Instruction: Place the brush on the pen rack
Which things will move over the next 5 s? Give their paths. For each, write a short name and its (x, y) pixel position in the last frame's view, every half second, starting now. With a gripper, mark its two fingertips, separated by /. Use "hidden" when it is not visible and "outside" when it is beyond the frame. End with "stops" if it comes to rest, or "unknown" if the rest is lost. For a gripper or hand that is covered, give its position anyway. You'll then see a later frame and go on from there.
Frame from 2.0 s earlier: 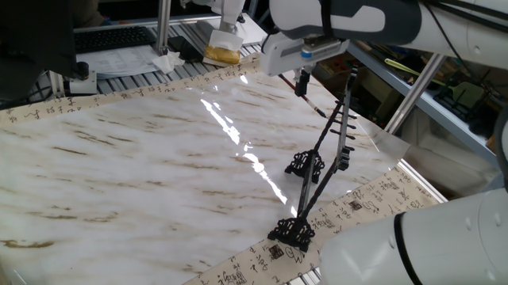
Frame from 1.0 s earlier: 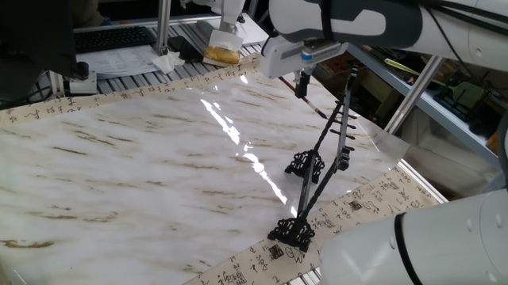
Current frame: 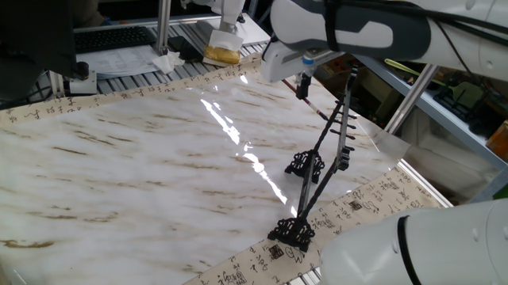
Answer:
brown calligraphy brush: (302, 97) (303, 98) (303, 99) (303, 99) (302, 100) (302, 103) (302, 106) (303, 109) (303, 112) (302, 118) (304, 130)
gripper: (302, 97)/(302, 97) (302, 99)/(302, 99) (302, 100)/(302, 100) (302, 99)/(302, 99) (301, 99)/(301, 99) (300, 100)/(300, 100) (301, 104)/(301, 104) (301, 109)/(301, 109) (302, 113)/(302, 113) (300, 117)/(300, 117) (297, 123)/(297, 123)

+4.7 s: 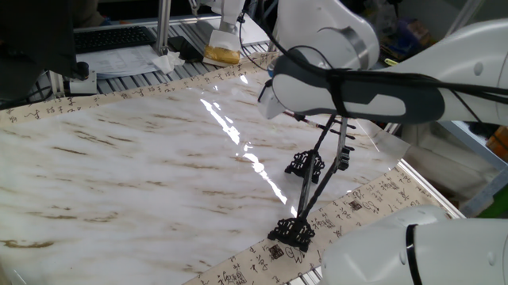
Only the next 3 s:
brown calligraphy brush: (302, 119) (306, 138) (310, 157) (312, 167) stops
gripper: (300, 118)/(300, 118) (297, 123)/(297, 123) (294, 127)/(294, 127) (288, 131)/(288, 131) (275, 122)/(275, 122) (264, 105)/(264, 105) (259, 104)/(259, 104)

